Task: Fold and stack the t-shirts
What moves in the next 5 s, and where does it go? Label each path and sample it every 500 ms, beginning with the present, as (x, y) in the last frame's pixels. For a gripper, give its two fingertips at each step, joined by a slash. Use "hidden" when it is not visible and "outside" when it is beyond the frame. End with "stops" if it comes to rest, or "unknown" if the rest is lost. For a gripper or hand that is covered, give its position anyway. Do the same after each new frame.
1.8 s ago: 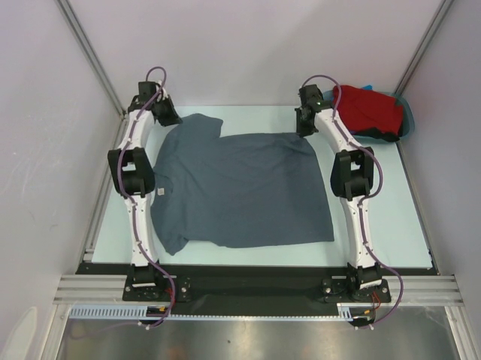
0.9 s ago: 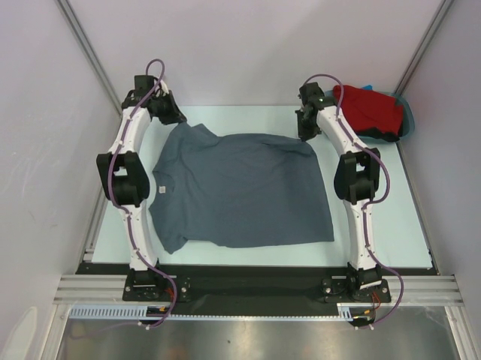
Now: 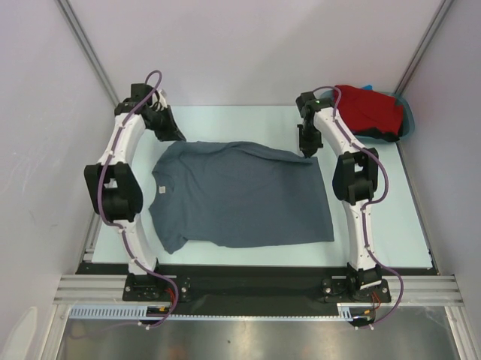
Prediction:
grey-blue t-shirt: (237, 195) (238, 199) (240, 203) stops
robot's left gripper: (184, 139)/(184, 139) (182, 154)/(182, 154) (178, 174)/(178, 174) (162, 190)/(168, 188) (149, 183)/(174, 175) (173, 180)/(195, 173) (181, 187)/(200, 183) (187, 185)/(187, 185) (179, 186)/(182, 186) (172, 198)/(192, 193) (176, 181)/(198, 177)
robot's right gripper: (308, 158)/(308, 158) (313, 165)/(313, 165) (317, 175)/(317, 175) (314, 176)/(338, 175) (313, 163)/(338, 165) (297, 154)/(321, 156) (293, 155)/(317, 158) (292, 156)/(316, 160) (290, 163)/(314, 165) stops

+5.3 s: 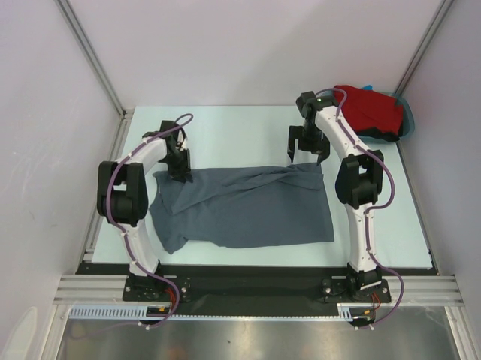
robot's left gripper: (187, 182)/(192, 181) (190, 179)/(190, 179) (185, 195)/(185, 195) (175, 221)/(196, 216) (169, 175)/(192, 170) (155, 166)/(180, 164) (155, 179)/(179, 175) (156, 183)/(179, 176) (165, 182)/(170, 180) (165, 166)/(165, 166) (165, 158)/(166, 158)
robot's right gripper: (293, 162)/(317, 164) (293, 165)/(317, 167) (287, 167)/(311, 168) (285, 167)/(309, 168) (280, 161)/(302, 163) (282, 159)/(305, 161) (282, 160)/(304, 163) (283, 160)/(305, 163) (286, 159)/(308, 162) stops

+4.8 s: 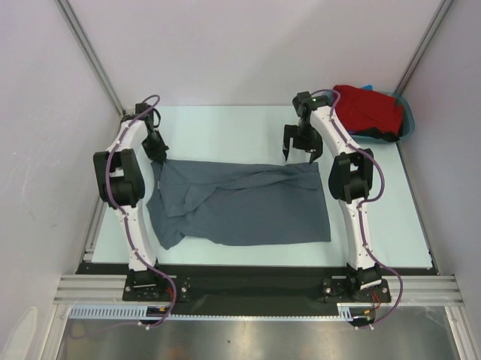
robot's left gripper: (164, 162)/(164, 162) (161, 158)/(168, 153) (161, 170)/(168, 166) (161, 152)/(161, 152) (156, 158)/(174, 146) (149, 153)/(168, 141) (153, 164)/(170, 153) (158, 164)/(171, 156) (160, 167)/(171, 161) (164, 166)/(166, 165) (162, 151)/(164, 150)

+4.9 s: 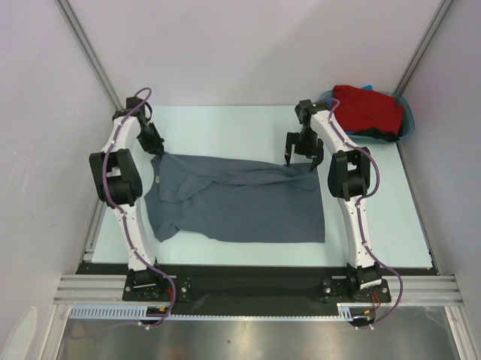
robot's left gripper: (162, 154)/(164, 153) (163, 153)/(166, 151) (154, 158)/(166, 152) (158, 154)/(159, 154) (154, 154)/(154, 154) (150, 155)/(162, 147) (177, 148)/(195, 136) (188, 157)/(206, 145) stops
robot's right gripper: (290, 166)/(311, 170) (290, 166)/(312, 170) (291, 166)/(312, 170) (291, 166)/(312, 170) (294, 167)/(313, 170) (303, 156)/(320, 159) (283, 158)/(300, 164) (286, 174)/(300, 182) (295, 174)/(313, 181) (300, 178)/(313, 182) (301, 177)/(313, 181)

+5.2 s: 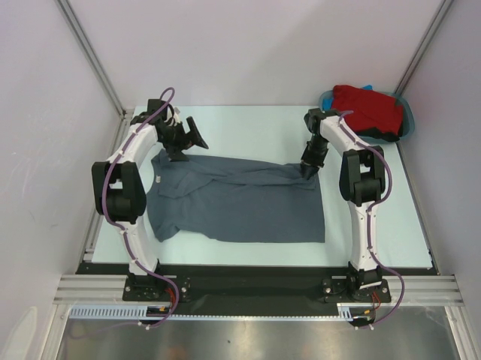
robot's left gripper: (189, 159)/(207, 147) (189, 160)/(207, 148) (189, 162)/(208, 150) (190, 162)/(208, 151) (190, 156)/(208, 145) (190, 158)/(207, 148) (186, 158)/(204, 149) (165, 146)/(186, 140) (165, 152)/(181, 148) (171, 157)/(178, 155) (169, 156)/(169, 156)
robot's right gripper: (305, 178)/(308, 179) (310, 180)/(310, 180) (313, 208)/(313, 208) (305, 178)/(329, 183) (307, 173)/(328, 178) (312, 172)/(332, 178) (310, 169)/(329, 176) stops

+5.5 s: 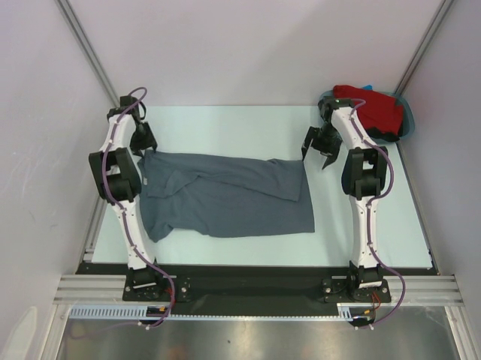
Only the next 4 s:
grey-blue t-shirt: (222, 195) (222, 195) (222, 195) (223, 194) (228, 188) stops
robot's left gripper: (144, 156)/(154, 152) (144, 156)/(165, 147) (147, 156)/(167, 146) (148, 156)/(168, 146) (150, 155)/(170, 146) (150, 157)/(170, 147) (157, 156)/(177, 147) stops
robot's right gripper: (304, 161)/(322, 168) (295, 162)/(306, 168) (292, 169)/(299, 173) (296, 163)/(296, 163) (301, 146)/(301, 146) (301, 131)/(311, 139) (299, 158)/(309, 163) (301, 169)/(311, 173) (301, 169)/(305, 171)

